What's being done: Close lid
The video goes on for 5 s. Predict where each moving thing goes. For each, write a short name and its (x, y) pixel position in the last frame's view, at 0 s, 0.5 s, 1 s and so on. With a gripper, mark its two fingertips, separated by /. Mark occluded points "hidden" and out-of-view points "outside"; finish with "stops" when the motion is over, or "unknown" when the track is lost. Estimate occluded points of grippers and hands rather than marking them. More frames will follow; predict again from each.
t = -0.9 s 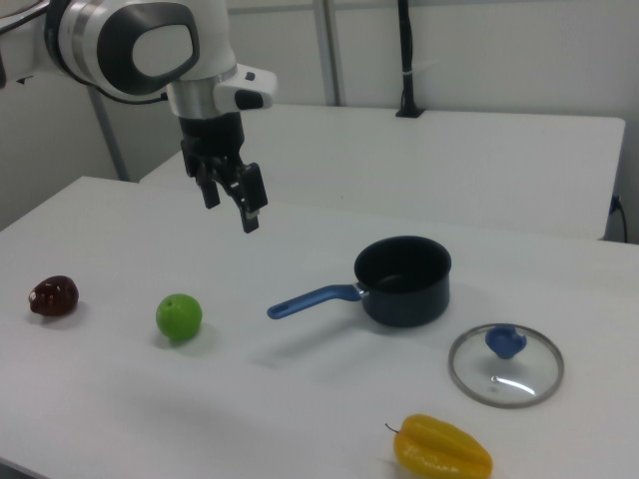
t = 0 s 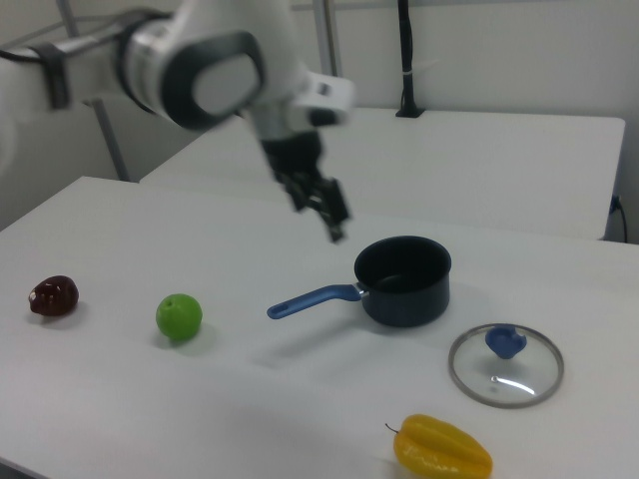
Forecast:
glass lid with blue knob: (506, 364) (506, 364) (506, 364) (506, 364) (506, 364) (506, 363) (505, 362) (491, 333) (471, 289) (441, 261) (401, 252)
gripper: (340, 239)/(307, 211) (453, 302)/(421, 268) (523, 364)/(491, 325) (534, 369)/(501, 331) (534, 361)/(500, 324) (525, 363)/(492, 328) (522, 356)/(498, 332) (528, 342)/(505, 318) (508, 290)/(485, 267) (445, 243)/(424, 225) (412, 240)/(391, 226)

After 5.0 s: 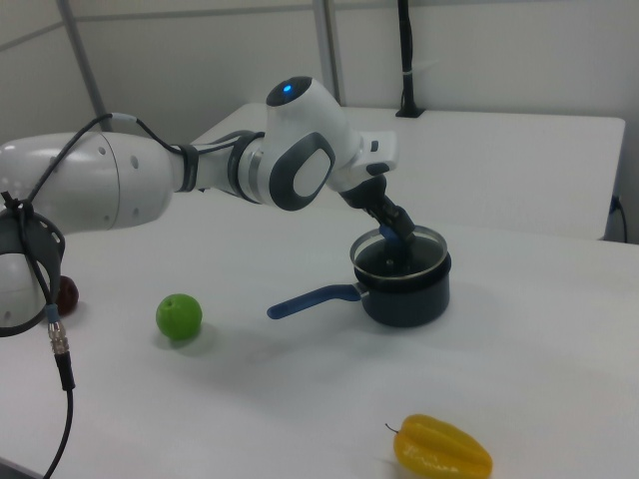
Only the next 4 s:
glass lid with blue knob: (398, 251) (401, 254) (403, 257) (408, 262) (413, 267) (410, 270) (407, 273) stops
gripper: (411, 241)/(391, 227) (412, 245)/(392, 232) (414, 246)/(394, 233) (423, 253)/(403, 239) (428, 257)/(408, 240) (415, 265)/(395, 248) (417, 264)/(397, 247) (419, 267)/(395, 247) (376, 238)/(349, 213)

